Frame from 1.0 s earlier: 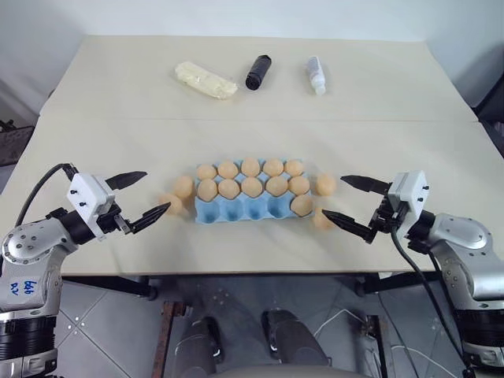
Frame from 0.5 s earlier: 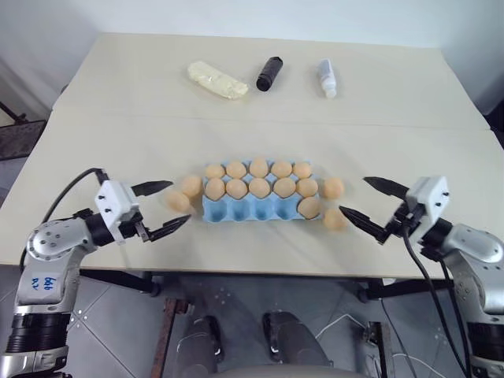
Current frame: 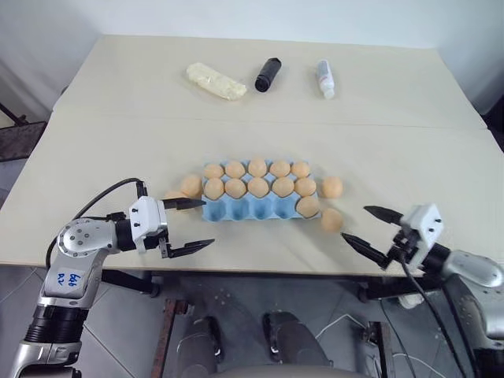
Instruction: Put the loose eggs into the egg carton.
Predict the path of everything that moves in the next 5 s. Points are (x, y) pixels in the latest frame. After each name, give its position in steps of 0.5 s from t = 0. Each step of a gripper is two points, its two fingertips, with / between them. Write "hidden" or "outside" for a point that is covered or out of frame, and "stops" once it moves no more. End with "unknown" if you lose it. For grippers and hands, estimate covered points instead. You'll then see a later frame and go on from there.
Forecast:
brown egg: (332, 220) (334, 224) (315, 199) (290, 209) (284, 207) (285, 207) (284, 207) (282, 206) (283, 207) stops
brown egg: (332, 187) (335, 189) (335, 188) (339, 189) (333, 187) (334, 188) (311, 186) (287, 183) (261, 203) (258, 209) (262, 208)
left gripper: (206, 202)/(215, 240) (198, 202)/(209, 239) (186, 204)/(200, 238) (184, 202)/(199, 236) (206, 194)/(220, 230) (202, 199)/(216, 234) (192, 197)/(208, 231) (182, 195)/(201, 227) (177, 198)/(196, 230) (132, 209)/(158, 235) (157, 186)/(182, 209)
right gripper: (363, 207)/(341, 233) (342, 213)/(324, 229) (321, 184)/(302, 204) (308, 181)/(289, 211) (400, 207)/(372, 228) (348, 176)/(328, 202) (317, 172)/(303, 196) (286, 169)/(278, 190) (262, 186)/(254, 210) (328, 199)/(317, 232) (330, 200)/(317, 233)

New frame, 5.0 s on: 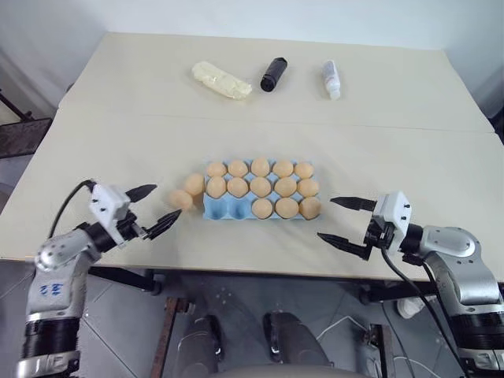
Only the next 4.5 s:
brown egg: (180, 200) (180, 198) (200, 187) (239, 206) (241, 206) (238, 206) (243, 203) stops
brown egg: (194, 184) (195, 184) (200, 183) hidden (198, 183) (195, 184) (195, 183) (199, 182) (214, 193) (221, 202)
blue egg carton: (261, 191) (261, 191) (266, 190) (261, 190) (265, 190) (261, 190) (267, 189) stops
left gripper: (157, 186)/(182, 209) (178, 188)/(194, 202) (204, 175)/(216, 196) (234, 179)/(247, 209) (143, 187)/(169, 210) (175, 174)/(197, 196) (197, 170)/(211, 187) (208, 169)/(218, 185) (209, 174)/(221, 195) (194, 174)/(210, 202)
right gripper: (330, 200)/(317, 233) (328, 198)/(313, 232) (330, 199)/(313, 232) (329, 198)/(311, 230) (319, 195)/(303, 228) (318, 189)/(301, 223) stops

